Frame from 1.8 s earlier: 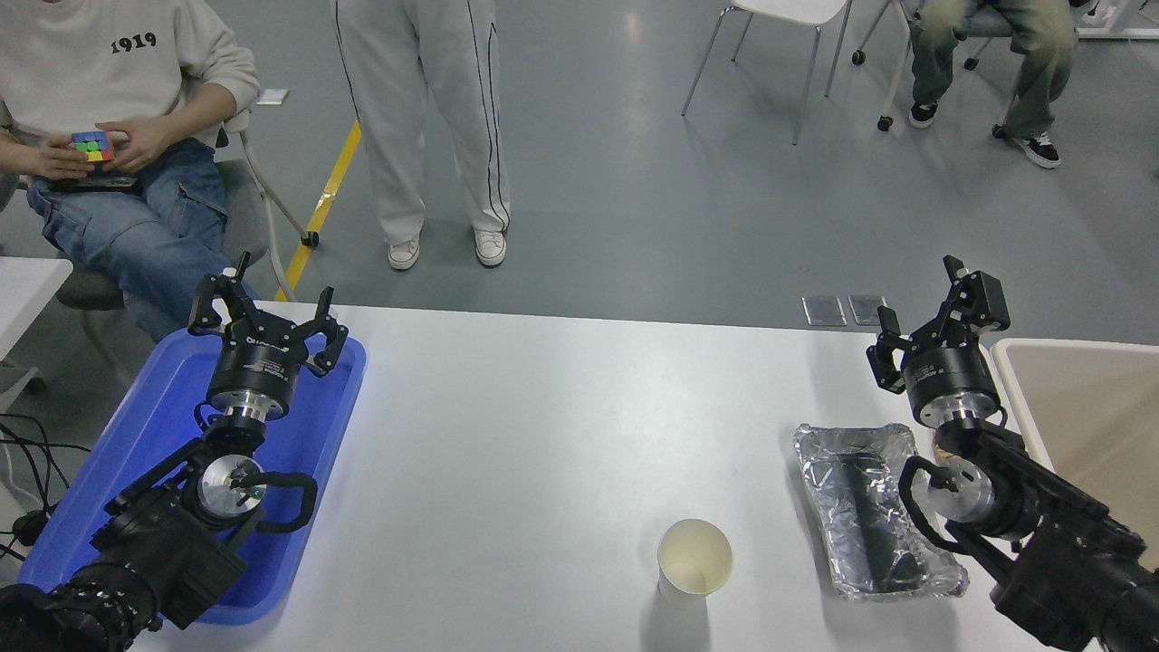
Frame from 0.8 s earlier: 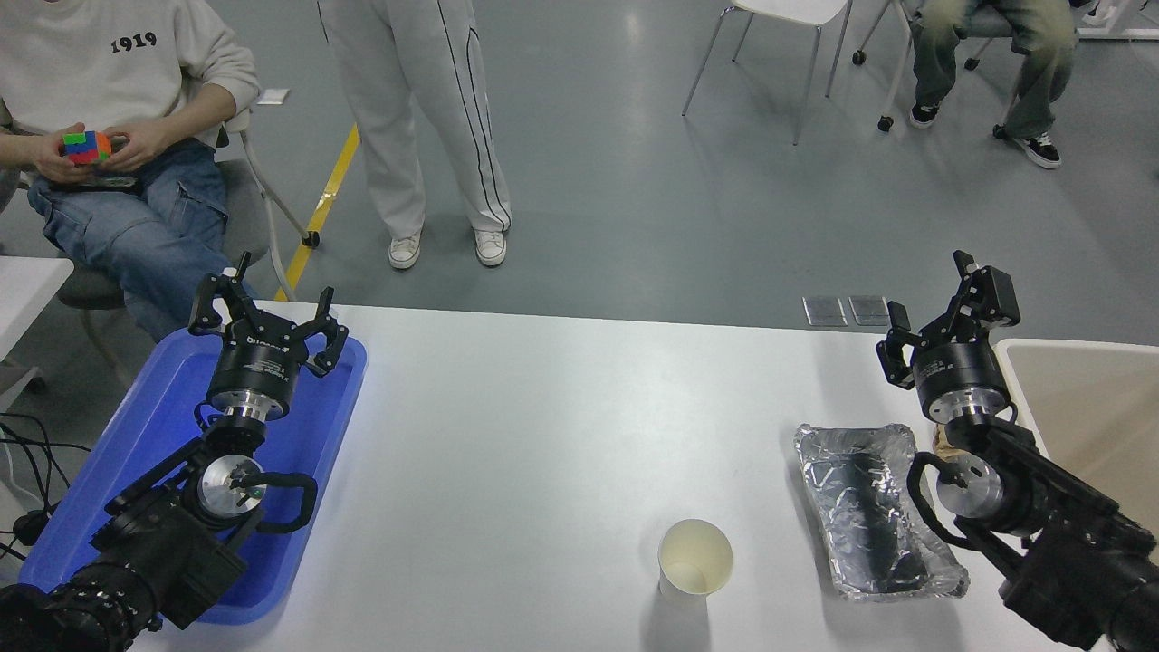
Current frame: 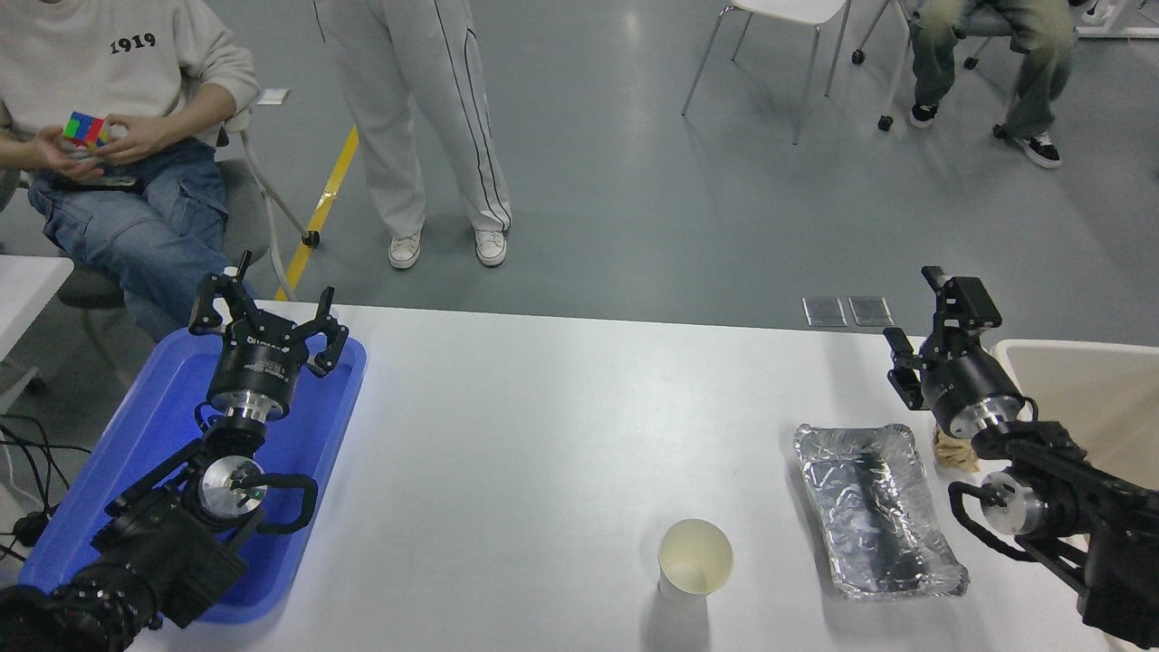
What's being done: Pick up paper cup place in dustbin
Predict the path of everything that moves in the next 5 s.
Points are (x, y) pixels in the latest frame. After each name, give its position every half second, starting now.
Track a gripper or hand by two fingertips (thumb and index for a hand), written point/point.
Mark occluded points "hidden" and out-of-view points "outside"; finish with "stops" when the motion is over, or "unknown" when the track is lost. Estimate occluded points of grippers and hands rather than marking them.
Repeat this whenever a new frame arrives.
Rubik's cube: (85, 132) (92, 147) (85, 134) (88, 143) (90, 150) (88, 148) (96, 150) (101, 152) (98, 143) (110, 135) (104, 144)
left hand: (63, 132)/(89, 159) (85, 129)/(82, 150) (69, 121)/(74, 143) (70, 130)/(78, 153) (68, 136)/(81, 159) (61, 130)/(82, 151) (73, 141)/(83, 163) (76, 150)/(85, 169) (81, 154)/(103, 169) (93, 151)/(118, 166) (78, 143)/(95, 161)
right hand: (107, 120)/(94, 152) (103, 125)/(109, 154) (100, 118)/(103, 143) (103, 127)/(109, 153) (104, 133)/(113, 160) (99, 128)/(108, 155) (103, 130)/(110, 160) (107, 133)/(116, 162) (104, 125)/(110, 147) (125, 126)/(114, 145) (110, 124)/(117, 154)
robot's right gripper: (915, 271)/(881, 328) (856, 293)/(876, 344) (864, 348)/(920, 376) (891, 397)/(971, 403) (930, 378)/(1022, 368) (838, 355)/(925, 338) (750, 370)/(832, 346) (740, 431)/(817, 407) (734, 502)/(804, 482) (728, 529)/(792, 511) (722, 554)/(780, 540)

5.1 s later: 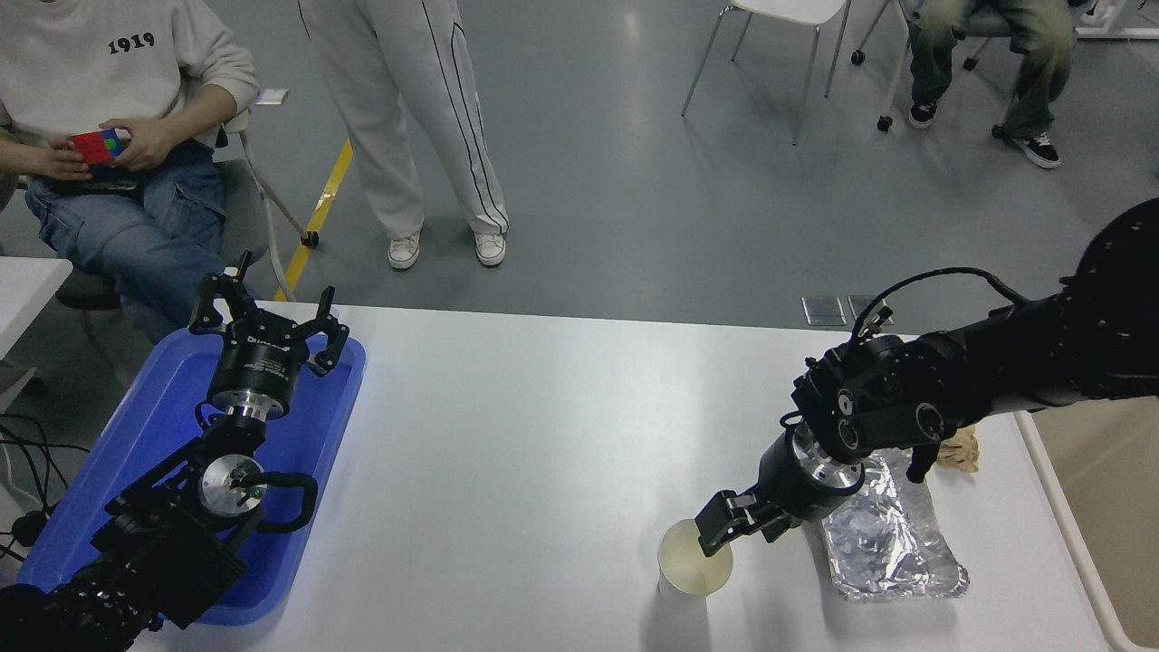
white paper cup: (694, 563) (693, 565) (693, 563) (719, 518) (779, 433) (814, 350) (829, 318) (905, 306) (1053, 326) (1140, 368) (1152, 403)
left hand: (72, 141)/(87, 159) (63, 133)/(81, 149) (65, 141)/(85, 159) (71, 141)/(83, 165) (67, 135)/(77, 155) (69, 122)/(67, 145) (71, 132)/(82, 161) (67, 134)/(83, 152) (72, 138)/(86, 156) stops
robot's right gripper: (720, 556)/(777, 542) (732, 572)/(734, 572) (726, 578)/(726, 578) (750, 537)/(750, 537) (826, 436)/(826, 436) (858, 356)/(858, 356) (873, 324)/(873, 324) (941, 314)/(941, 314) (1087, 329)/(1087, 329) outside outside

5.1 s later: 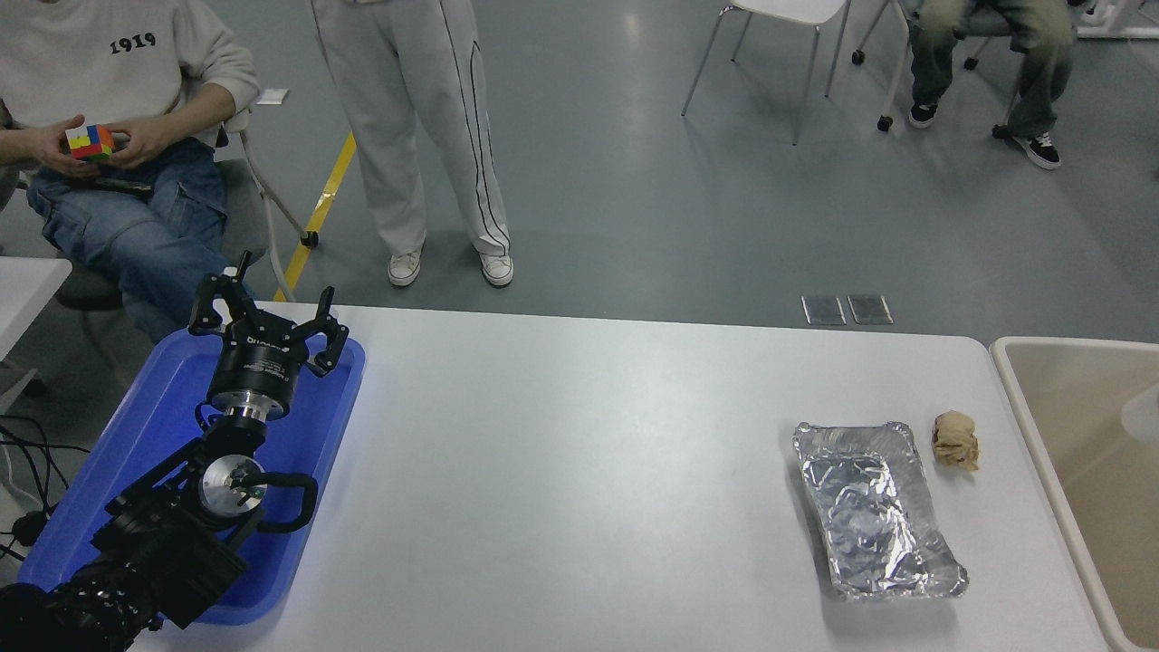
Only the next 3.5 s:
robot's right gripper: outside outside outside outside outside outside (1132, 448)/outside (1030, 429)/(1127, 459)

